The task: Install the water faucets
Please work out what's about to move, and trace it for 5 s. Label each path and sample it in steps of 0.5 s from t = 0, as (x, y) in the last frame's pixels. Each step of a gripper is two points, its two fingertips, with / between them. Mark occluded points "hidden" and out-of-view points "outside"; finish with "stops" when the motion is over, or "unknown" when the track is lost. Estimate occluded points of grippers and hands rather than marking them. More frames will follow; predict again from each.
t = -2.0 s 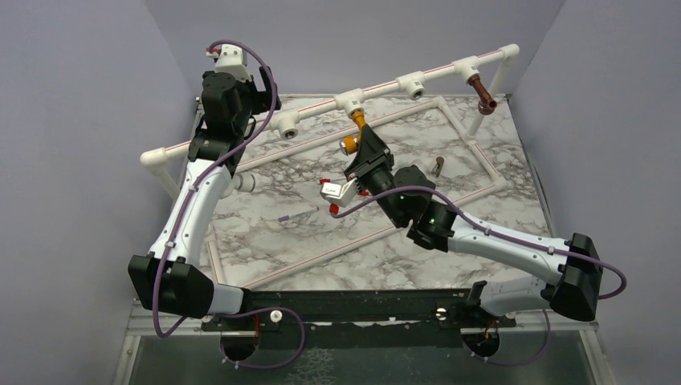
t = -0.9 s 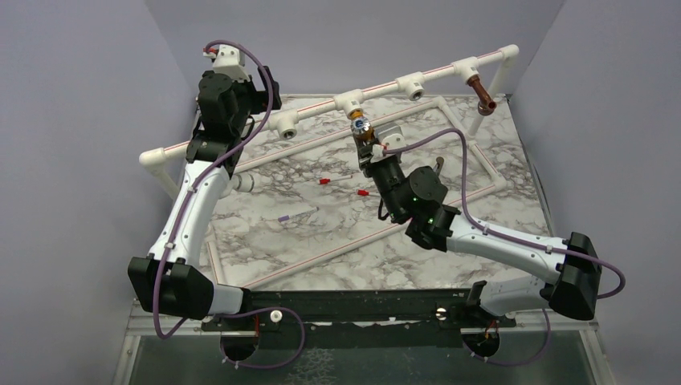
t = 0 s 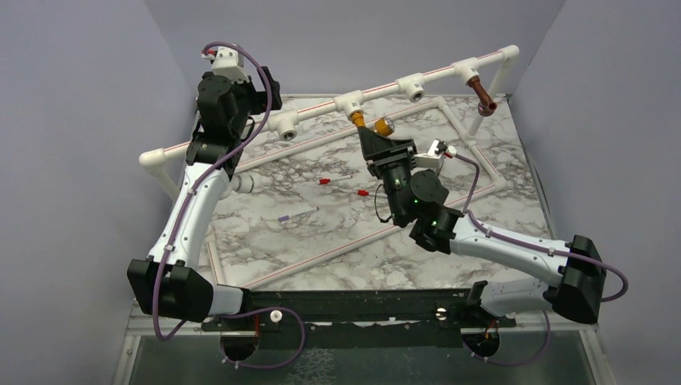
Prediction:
robot's right gripper: (361, 129)/(364, 134) (363, 133)/(368, 148) (380, 137)/(400, 144) (378, 154)/(408, 127) (380, 150)/(388, 123) (367, 141)/(363, 126) (368, 131)/(367, 127) (365, 132)/(367, 126) (357, 135)/(365, 131) (358, 136)/(363, 137) (359, 135)/(359, 140)

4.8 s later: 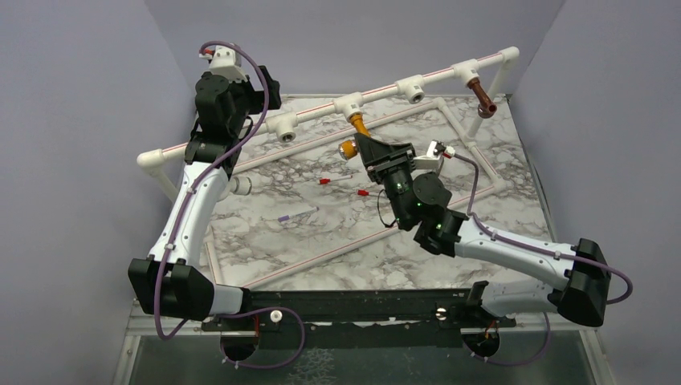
robot's right gripper: (358, 136)/(361, 139) (360, 136)/(359, 141) (368, 139)/(369, 160) (381, 143)/(398, 152) (386, 150)/(416, 128) (372, 162)/(381, 134) (360, 149)/(363, 131) (358, 136)/(359, 130) (356, 134)/(360, 128) (356, 133)/(364, 130) (359, 136)/(363, 138)

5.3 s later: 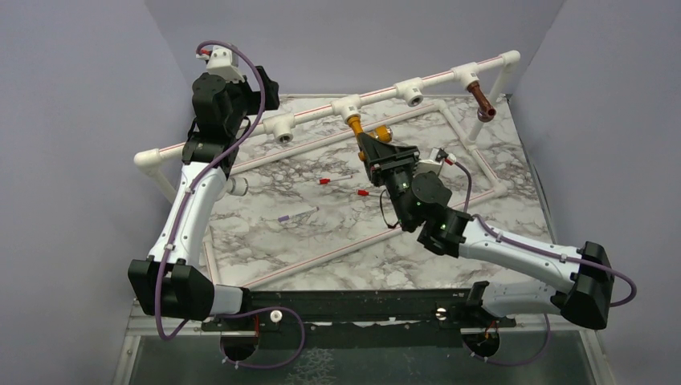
orange faucet with chrome knob: (367, 135) (366, 135) (366, 135) (366, 135) (366, 135) (366, 135) (365, 134) (363, 135) (358, 138) (353, 141) (355, 143)
robot's right gripper: (361, 136)/(361, 141) (371, 138)/(373, 156) (382, 149)/(398, 157) (382, 152)/(414, 132) (372, 168)/(379, 138) (363, 146)/(365, 124) (360, 135)/(360, 128) (357, 134)/(361, 127) (349, 136)/(357, 131) (350, 137)/(355, 138) (352, 137)/(353, 142)

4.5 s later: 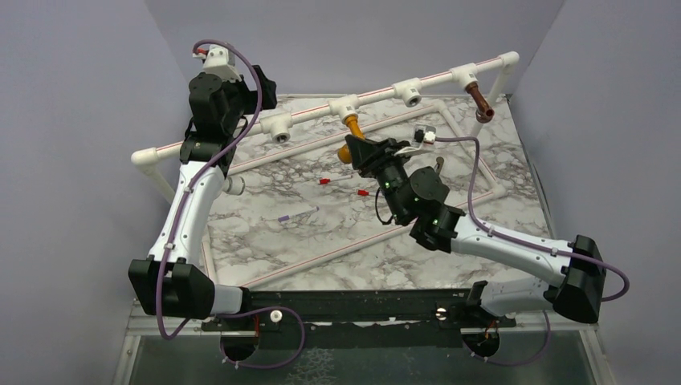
robot's right gripper: (349, 137)/(355, 137) (352, 137)/(353, 142) (357, 139)/(358, 149) (376, 143)/(389, 154) (371, 148)/(403, 127) (368, 164)/(379, 130) (361, 158)/(360, 136) (353, 147)/(352, 134) (349, 140)/(351, 136) (347, 137)/(355, 133) (351, 136)/(357, 137)

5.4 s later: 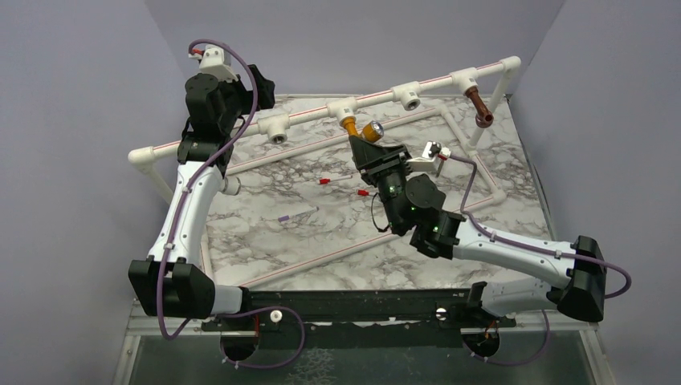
robot's right gripper: (353, 138)/(357, 143) (354, 143)/(365, 154) (372, 148)/(399, 143) (375, 162)/(397, 133) (365, 158)/(367, 135) (355, 156)/(352, 138) (352, 144)/(349, 140) (350, 149)/(350, 142) (346, 160)/(353, 140) (362, 172)/(383, 142) (377, 151)/(402, 140)

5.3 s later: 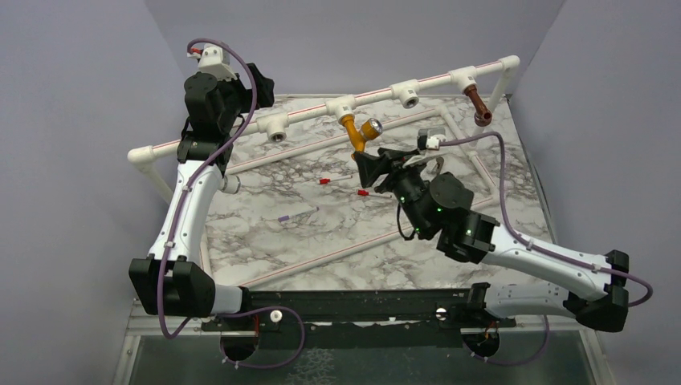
robot's left gripper: (239, 85)/(271, 80) (239, 84)/(271, 80) (245, 88)/(275, 82) (240, 74)/(270, 68) (258, 86)/(282, 80) (257, 83)/(282, 78) (257, 76)/(283, 73) (265, 89)/(290, 94) (295, 114)/(322, 128) (301, 126)/(332, 152) (313, 160)/(333, 197)
robot's right gripper: (357, 151)/(378, 147) (348, 136)/(363, 138) (351, 133)/(356, 135) (350, 131)/(354, 135) (354, 132)/(357, 138) (355, 125)/(373, 137) (379, 137)/(413, 134) (426, 178)/(464, 166) (443, 199)/(478, 200) (450, 190)/(481, 193) (442, 177)/(472, 177)

